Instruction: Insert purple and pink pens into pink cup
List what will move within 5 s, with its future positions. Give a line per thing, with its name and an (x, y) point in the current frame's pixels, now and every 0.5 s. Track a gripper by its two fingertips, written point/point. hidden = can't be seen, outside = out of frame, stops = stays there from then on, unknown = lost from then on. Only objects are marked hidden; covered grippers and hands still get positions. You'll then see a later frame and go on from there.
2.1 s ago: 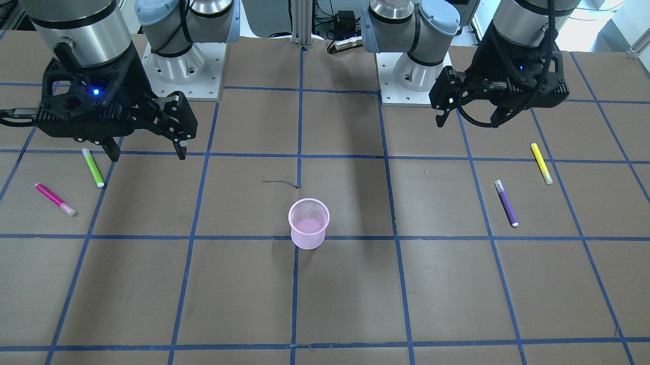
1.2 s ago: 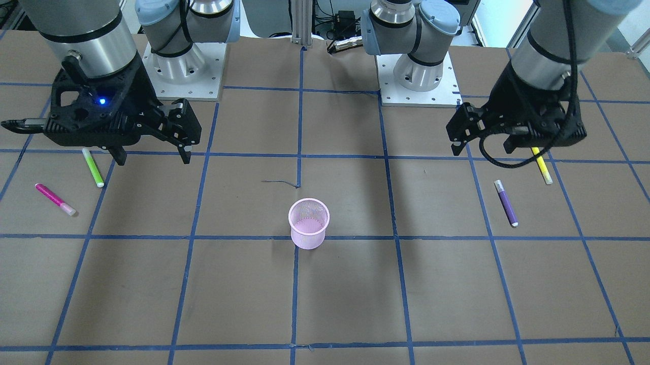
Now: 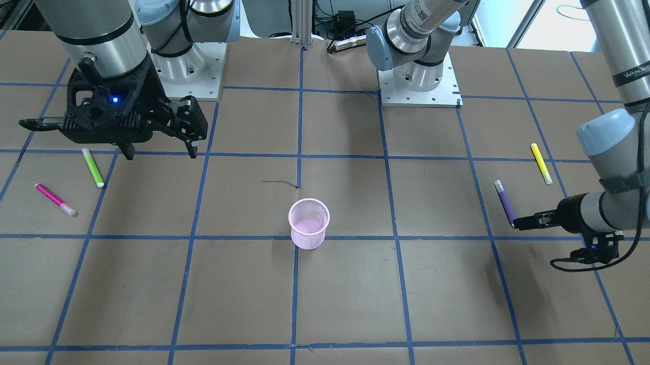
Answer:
pink pen: (56, 200) (56, 200) (56, 200) (56, 200) (56, 200) (56, 200) (56, 200) (56, 199) (58, 197) (52, 193) (98, 189)
robot's left gripper: (546, 218)/(515, 224) (536, 217)/(506, 221) (531, 216)/(502, 220) (523, 217)/(500, 221) (519, 219)/(500, 222) (519, 218)/(500, 222) (521, 218)/(502, 221) (512, 219)/(506, 220) (512, 221)/(507, 222) (516, 223)/(511, 224) (526, 224)/(521, 225)
robot's right gripper: (192, 153)/(134, 155) (188, 148)/(130, 151) (95, 142)/(32, 156) outside (9, 149)/outside (38, 176)/(9, 202) (46, 183)/(24, 204) (48, 187)/(36, 200) (49, 189)/(43, 195) (36, 182)/(30, 187) (36, 166)/(29, 172)

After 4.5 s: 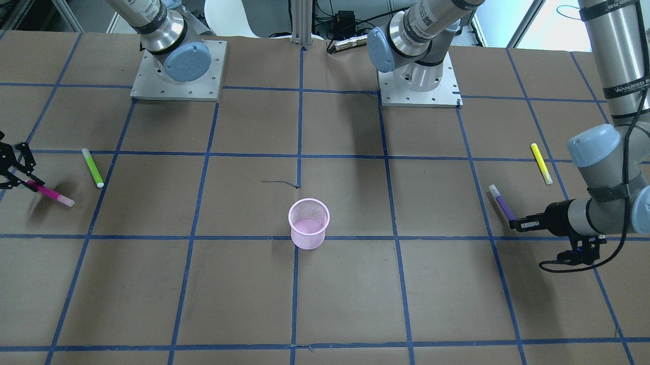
pink pen: (52, 193) (103, 188) (154, 184) (201, 186) (246, 194) (290, 203) (302, 208) (304, 213) (306, 218) stops
purple pen: (504, 206) (507, 206) (511, 207) (511, 206) (508, 205) (505, 204) (493, 204) (478, 204) (463, 205) (420, 206) (368, 208)
robot's left gripper: (516, 223)/(511, 224) (527, 224)/(522, 226) (529, 224)/(523, 224) (523, 224)/(517, 224) (522, 221)/(516, 222) (520, 220)/(514, 220) (522, 222)/(516, 222) (528, 213)/(522, 213) (492, 215)/(485, 214) (419, 226)/(410, 226) (370, 218)/(362, 218)
robot's right gripper: (33, 181)/(27, 186) (39, 165)/(32, 171) (127, 164)/(119, 170) (214, 169)/(207, 174) (275, 179)/(269, 185) (288, 184)/(283, 189) (289, 183)/(278, 195) (247, 179)/(206, 201) (190, 156)/(132, 169) (183, 135)/(128, 139) (183, 132)/(128, 135)

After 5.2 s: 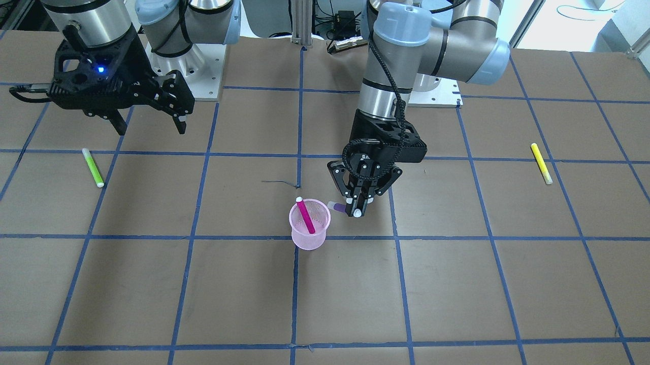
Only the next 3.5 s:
purple pen: (344, 209) (331, 212) (325, 215) (319, 218) (316, 222) (314, 225) stops
robot's left gripper: (355, 214)/(347, 214) (344, 216)/(336, 217) (337, 225)/(329, 225) (330, 225)/(323, 225) (330, 226)/(323, 226) (334, 228)/(320, 228) (377, 227)/(335, 231) (464, 196)/(419, 199)

